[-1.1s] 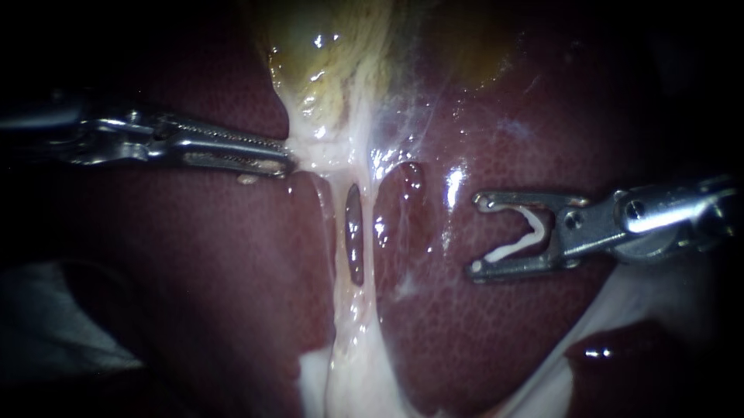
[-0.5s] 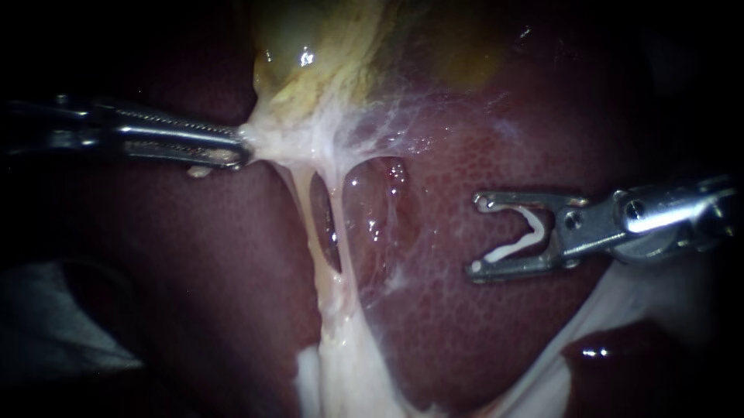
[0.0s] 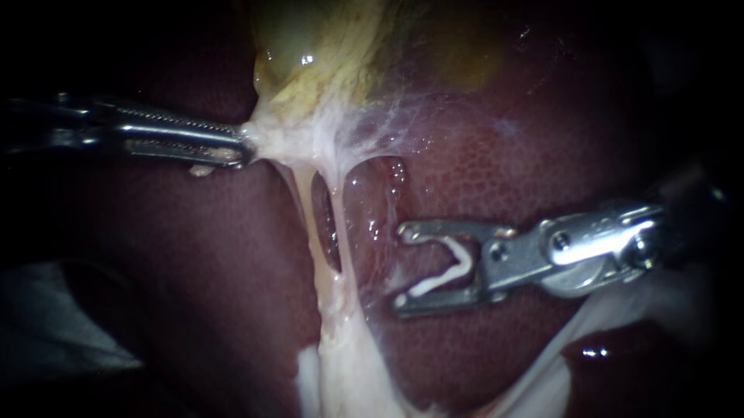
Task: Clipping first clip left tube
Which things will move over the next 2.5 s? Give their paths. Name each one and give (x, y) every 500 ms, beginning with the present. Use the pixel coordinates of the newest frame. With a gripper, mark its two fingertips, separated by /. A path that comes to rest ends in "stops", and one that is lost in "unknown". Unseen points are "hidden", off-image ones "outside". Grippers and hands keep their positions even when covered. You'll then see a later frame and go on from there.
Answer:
white surgical clip: (443, 264) (387, 284) (369, 277) (339, 278) (323, 306) (314, 313)
right gripper: (401, 232)/(395, 307) (350, 252)/(339, 321) (338, 247)/(326, 312) (301, 251)/(299, 315) (277, 285)/(288, 346) (271, 310)/(278, 335)

